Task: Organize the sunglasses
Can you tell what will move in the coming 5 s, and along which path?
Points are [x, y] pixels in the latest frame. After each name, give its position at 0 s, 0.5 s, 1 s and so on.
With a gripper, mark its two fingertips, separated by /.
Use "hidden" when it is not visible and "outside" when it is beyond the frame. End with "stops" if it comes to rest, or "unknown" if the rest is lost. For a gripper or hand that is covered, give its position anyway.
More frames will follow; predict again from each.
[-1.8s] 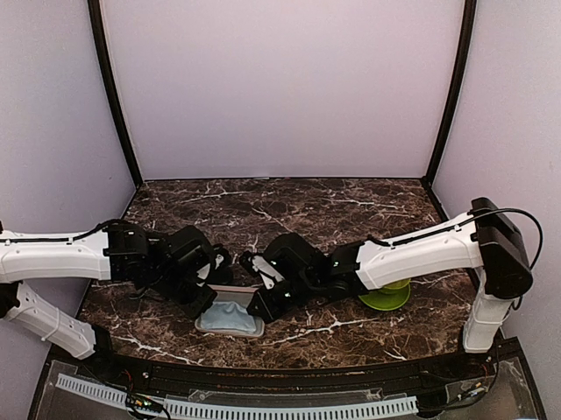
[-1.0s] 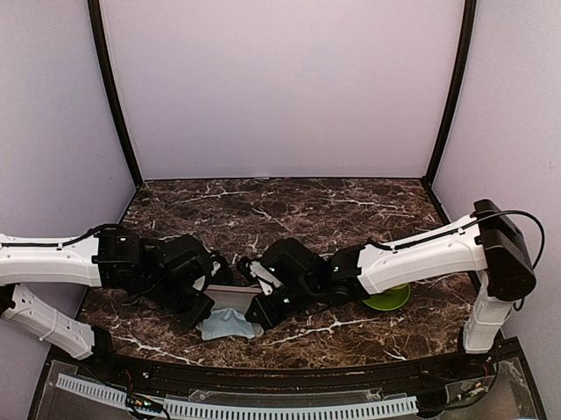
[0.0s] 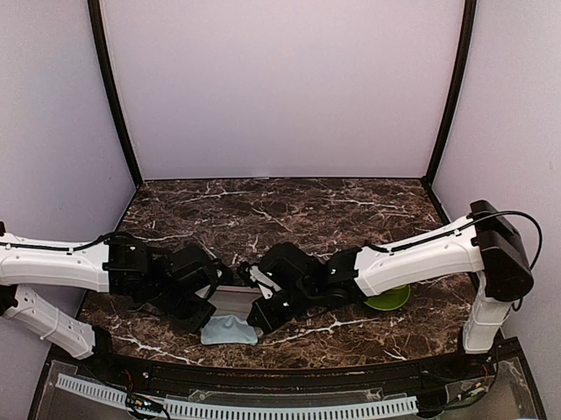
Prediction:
robot's left gripper: [206, 318]/[207, 319] [208, 311]/[208, 311] [211, 309]/[212, 310] [212, 309]/[213, 310] [211, 309]/[212, 309] [212, 308]/[212, 308] [211, 306]/[212, 307] [211, 308]/[211, 309] [212, 308]/[213, 308] [213, 307]/[213, 308] [211, 310]/[215, 312]
robot's right gripper: [249, 322]/[249, 322] [249, 315]/[249, 315] [252, 312]/[252, 312] [254, 314]/[255, 313] [253, 309]/[253, 309] [255, 310]/[255, 310] stops

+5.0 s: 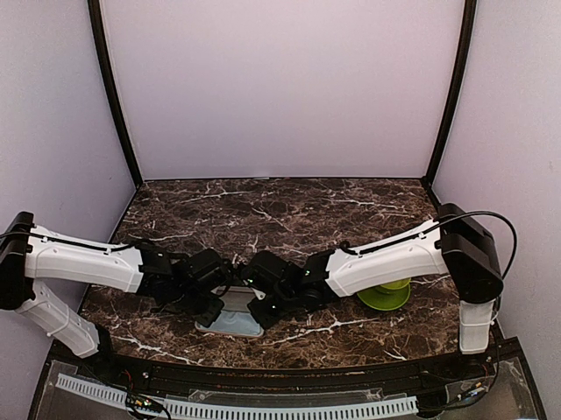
pink sunglasses: hidden hidden [299, 286] [299, 286] [299, 286] [299, 286] [304, 287] [307, 273] [304, 268] stops
robot's left gripper: [211, 310]/[215, 313] [206, 309]/[218, 317] [196, 301]/[214, 312] [196, 271]/[220, 284] [208, 263]/[231, 277] [213, 265]/[237, 279] [215, 266]/[238, 280] [227, 263]/[250, 276] [251, 244]/[268, 248] [267, 250]/[275, 251] [277, 257]/[281, 258]
robot's right gripper: [256, 313]/[258, 312] [256, 313]/[262, 309] [263, 315]/[275, 307] [309, 266]/[327, 262] [317, 268]/[333, 265] [320, 272]/[327, 271] [324, 272]/[326, 272] [330, 260]/[331, 259] [328, 249]/[328, 249] [325, 244]/[325, 243] [324, 246]/[325, 246]

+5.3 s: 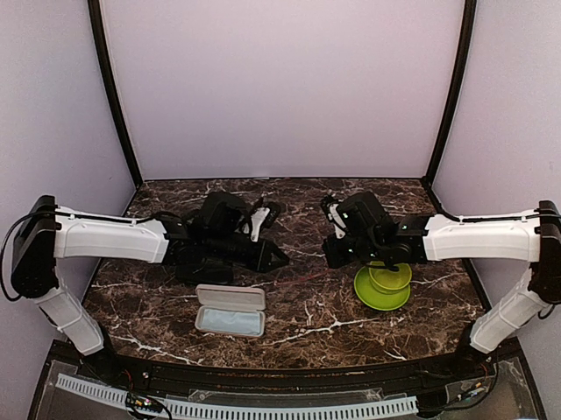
pink sunglasses: [303, 268] [302, 270] [301, 282] [302, 288] [302, 291] [302, 290] [302, 290] [303, 289] [303, 288] stops
robot's left gripper: [285, 261]/[288, 262] [294, 270]/[297, 271] [291, 265]/[302, 270] [289, 275]/[302, 278] [288, 286]/[299, 287] [287, 292]/[296, 292] [274, 293]/[290, 294] [275, 298]/[290, 294] [277, 293]/[292, 286] stops
robot's right gripper: [324, 246]/[325, 246] [323, 245]/[324, 245] [319, 254]/[320, 254] [318, 258]/[319, 258] [317, 257]/[318, 257] [317, 257]/[317, 256] [317, 256]/[318, 256] [319, 256]/[320, 256] [322, 260]/[323, 260] [322, 260]/[323, 260] [327, 256]/[328, 256]

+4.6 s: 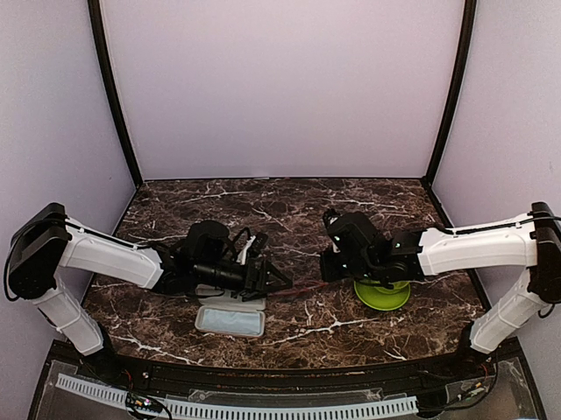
pink sunglasses: [302, 286] [304, 284] [304, 283] [306, 283] [312, 272] [314, 268] [312, 269] [308, 272] [303, 276] [295, 275] [283, 269]
robot's left gripper: [276, 292]/[291, 285] [278, 291]/[290, 284] [280, 290]/[289, 284] [281, 288]/[289, 284] [285, 273]/[294, 272] [284, 272]/[293, 272] [283, 272]/[293, 272] [284, 271]/[293, 272] [280, 275]/[290, 277] [259, 278]/[268, 276] [251, 275]/[255, 267]
robot's right gripper: [323, 259]/[324, 259] [327, 256]/[328, 256] [327, 257]/[328, 257] [320, 254]/[333, 253] [334, 225]/[354, 225] [337, 224]/[357, 221] [323, 238]/[341, 234] [310, 252]/[329, 246] [316, 241]/[336, 232] [310, 262]/[327, 245] [298, 288]/[313, 263]

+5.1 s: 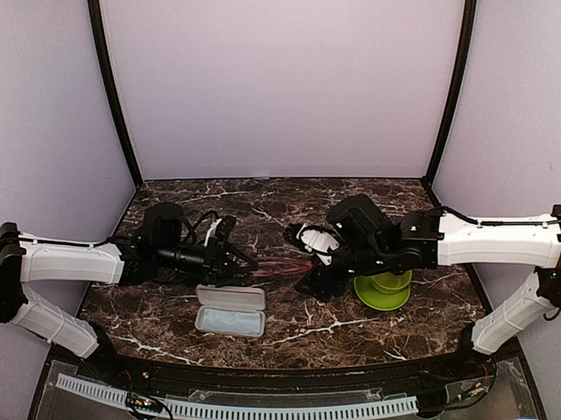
pink sunglasses: [280, 268] [279, 270] [279, 274] [280, 276] [280, 277] [281, 279] [282, 280] [283, 279] [279, 284] [257, 303] [234, 311]
robot's left gripper: [252, 275]/[256, 267] [256, 279]/[259, 269] [257, 282]/[260, 272] [257, 283]/[260, 273] [257, 284]/[261, 274] [258, 285]/[262, 275] [258, 286]/[262, 274] [254, 292]/[260, 276] [228, 268]/[239, 258] [191, 258]/[207, 248] [164, 243]/[180, 231]
robot's right gripper: [296, 288]/[311, 262] [293, 287]/[307, 259] [280, 282]/[290, 259] [280, 287]/[287, 268] [277, 287]/[284, 268] [281, 287]/[285, 274] [282, 287]/[285, 276] [287, 288]/[290, 278] [287, 288]/[290, 277] [260, 309]/[263, 300] [232, 318]/[235, 310]

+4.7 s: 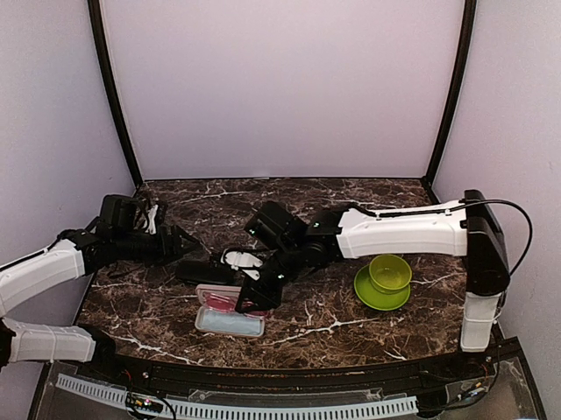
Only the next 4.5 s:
pink sunglasses: [237, 305] [232, 316] [230, 321] stops
robot's left gripper: [182, 254]/[199, 244] [160, 242]/[176, 229] [158, 239]/[174, 227] [159, 241]/[174, 229] [159, 240]/[175, 228] [160, 241]/[175, 229] [161, 243]/[176, 230] stops
robot's right gripper: [238, 311]/[241, 302] [230, 321]/[233, 313] [227, 324]/[230, 316] [229, 327]/[232, 319] stops

